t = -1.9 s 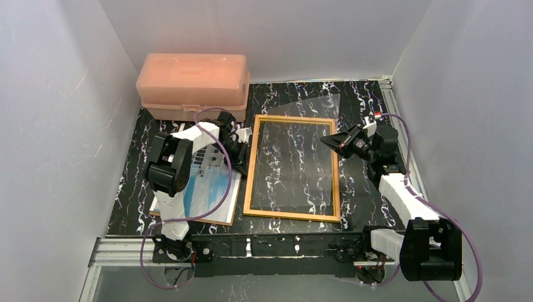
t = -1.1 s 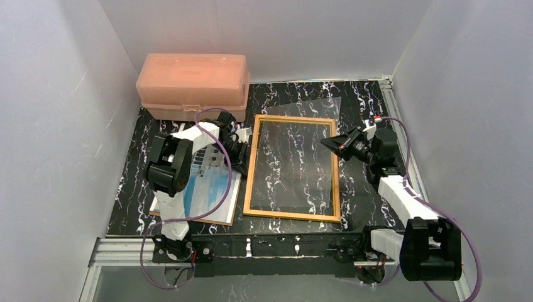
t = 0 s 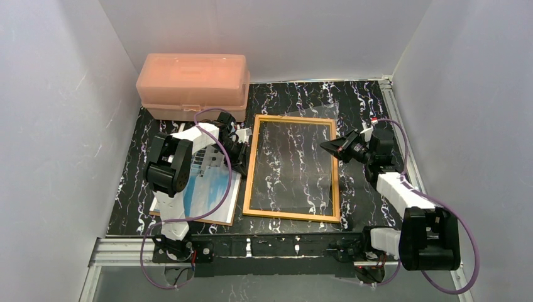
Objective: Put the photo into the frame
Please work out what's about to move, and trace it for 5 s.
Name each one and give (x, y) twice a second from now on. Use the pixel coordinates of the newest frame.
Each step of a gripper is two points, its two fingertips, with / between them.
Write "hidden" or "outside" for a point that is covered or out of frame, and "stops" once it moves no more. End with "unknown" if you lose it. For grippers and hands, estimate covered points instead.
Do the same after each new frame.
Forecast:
clear plastic sheet: (297, 160) (295, 159) (294, 157) (296, 148) (294, 153) (293, 156) (292, 160) (292, 159) (292, 158) (290, 154) (289, 153)
right gripper: (320, 144)/(321, 147) (318, 143)/(320, 146) (317, 140)/(318, 143) (317, 133)/(319, 135) (316, 138)/(317, 141) (316, 141)/(317, 143) (316, 143)/(317, 146) (315, 143)/(317, 146) (314, 142)/(316, 144) (312, 137)/(313, 140) (311, 137)/(313, 139)

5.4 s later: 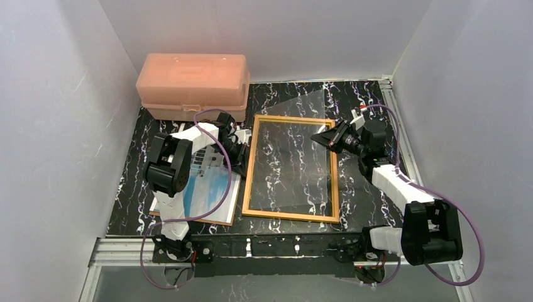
clear plastic sheet: (289, 153) (289, 155) (290, 157) (291, 162) stops
right gripper: (311, 137)/(312, 139) (311, 140)/(312, 143) (311, 142)/(313, 144) (314, 148)/(316, 150) (315, 153)/(317, 155) (315, 154)/(317, 157) (314, 150)/(316, 152) (313, 147)/(315, 149) (312, 146)/(314, 149) (309, 148)/(316, 153) (306, 151)/(319, 157)

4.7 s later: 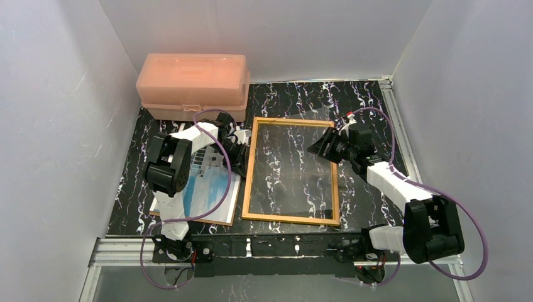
left gripper: (245, 177)/(247, 172) (245, 177)/(248, 172) (245, 177)/(248, 172) (246, 177)/(248, 172) (246, 177)/(248, 172) (246, 177)/(248, 172) (246, 177)/(248, 172) (246, 177)/(248, 172) (238, 166)/(243, 162) (230, 154)/(237, 151) (183, 147)/(193, 145)
right gripper: (306, 149)/(318, 156) (306, 153)/(319, 158) (306, 157)/(321, 160) (307, 161)/(322, 161) (310, 161)/(323, 161) (311, 160)/(323, 160) (311, 159)/(323, 159) (306, 162)/(319, 163) (306, 161)/(319, 162) (306, 160)/(319, 161) (268, 164)/(282, 165)

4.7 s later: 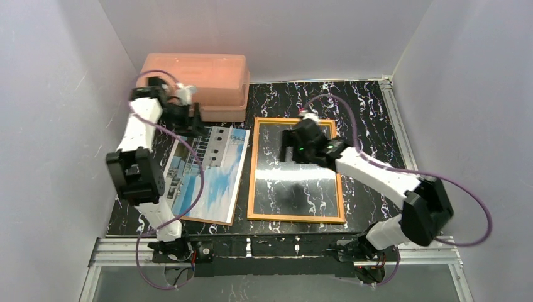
left gripper: (193, 138)/(204, 135) (174, 156)/(183, 153) (155, 174)/(162, 172) (159, 180)/(165, 177) (167, 183)/(173, 180) (172, 185)/(177, 181) (164, 181)/(169, 178) (166, 181)/(171, 178) (166, 182)/(171, 179) (162, 181)/(167, 178) (160, 176)/(165, 173)
right gripper: (280, 161)/(294, 162) (258, 166)/(271, 167) (236, 171)/(249, 172) (229, 168)/(244, 170) (226, 163)/(243, 168) (223, 160)/(241, 166) (226, 157)/(241, 162) (228, 153)/(243, 158) (230, 151)/(245, 157) (228, 155)/(244, 160) (229, 151)/(243, 155)

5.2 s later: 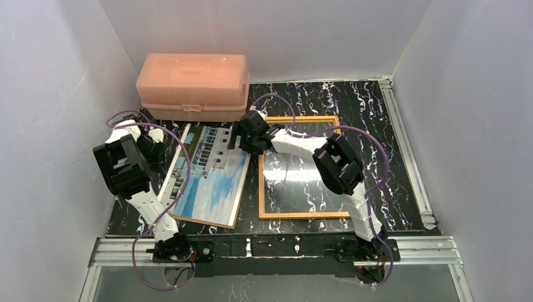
photo of building and sky: (207, 174) (212, 175) (217, 178) (219, 179) (218, 180) (217, 181) (215, 183) stops
left gripper: (159, 174)/(164, 170) (162, 172)/(167, 169) (167, 171)/(172, 168) (171, 172)/(176, 169) stops
right gripper: (229, 148)/(243, 152) (234, 150)/(248, 153) (239, 149)/(254, 153) (240, 153)/(256, 156) (238, 156)/(254, 159) (238, 158)/(254, 162) (239, 161)/(255, 167) (237, 170)/(254, 175) (233, 182)/(252, 185) (230, 187)/(250, 189) (228, 185)/(248, 187)

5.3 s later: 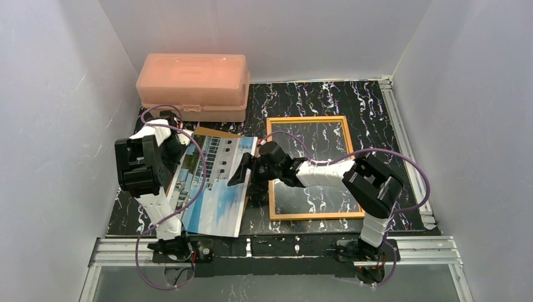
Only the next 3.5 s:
photo of building and sky: (212, 183) (213, 176) (218, 161) (274, 113) (317, 119) (323, 134) (322, 148) (321, 162)
left gripper: (175, 171)/(180, 168) (175, 162)/(180, 160) (175, 143)/(181, 142) (175, 142)/(182, 141) (176, 145)/(183, 145) (177, 148)/(184, 147) (178, 150)/(185, 149) (178, 153)/(186, 151)
right gripper: (227, 184)/(247, 185) (232, 179)/(244, 182) (237, 163)/(243, 164) (289, 126)/(293, 127) (315, 128)/(319, 128) (309, 139)/(314, 138) (299, 150)/(303, 148) (289, 160)/(293, 158)

